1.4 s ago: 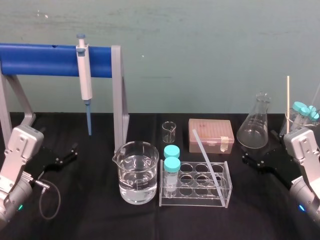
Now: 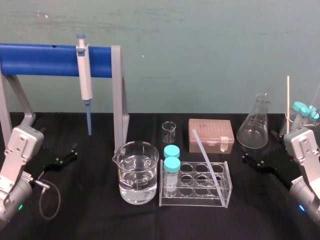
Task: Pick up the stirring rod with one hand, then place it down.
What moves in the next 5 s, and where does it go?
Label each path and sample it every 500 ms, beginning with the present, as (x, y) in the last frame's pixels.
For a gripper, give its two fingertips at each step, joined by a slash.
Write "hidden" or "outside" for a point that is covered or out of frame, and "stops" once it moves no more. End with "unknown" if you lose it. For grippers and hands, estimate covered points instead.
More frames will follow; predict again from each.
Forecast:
white stirring rod: (210, 167) (210, 167) (210, 167) (210, 167) (210, 167) (210, 167) (210, 167) (210, 167) (211, 163) (216, 157) (223, 144)
robot's right gripper: (242, 147)/(269, 133) (240, 142)/(267, 128) (216, 152)/(239, 135) (198, 163)/(217, 144) (188, 161)/(206, 142) (186, 161)/(205, 142) (189, 158)/(202, 144) (194, 153)/(199, 149) (196, 150)/(198, 148) (207, 142)/(209, 140) (214, 127)/(216, 125)

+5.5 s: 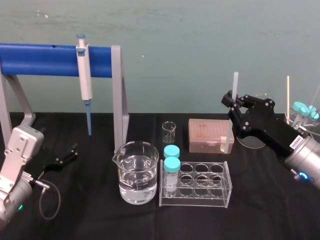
white stirring rod: (231, 113) (232, 111) (229, 113) (227, 115) (226, 116) (226, 117) (225, 117) (225, 118) stops
robot's right gripper: (224, 96)/(226, 94) (224, 95)/(227, 93) (222, 97)/(224, 95) (219, 99)/(221, 97) (218, 100)/(221, 98) (218, 101)/(220, 99) (218, 101)/(220, 99) (217, 101)/(219, 99) (216, 103)/(218, 101) stops

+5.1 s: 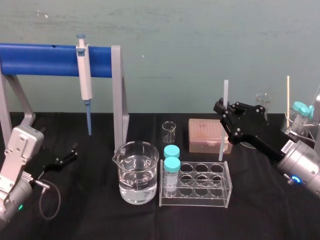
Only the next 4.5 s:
white stirring rod: (223, 120) (222, 129) (221, 138) (219, 146) (218, 154) (217, 161) (216, 167) (213, 167) (211, 168) (209, 169)
robot's right gripper: (215, 104)/(217, 102) (214, 107)/(216, 105) (212, 116)/(214, 114) (209, 131)/(211, 129) (208, 139)/(210, 137) (207, 148)/(209, 146) (206, 152)/(208, 150) (202, 153)/(210, 146) (196, 157)/(214, 141) (245, 130)/(274, 121)

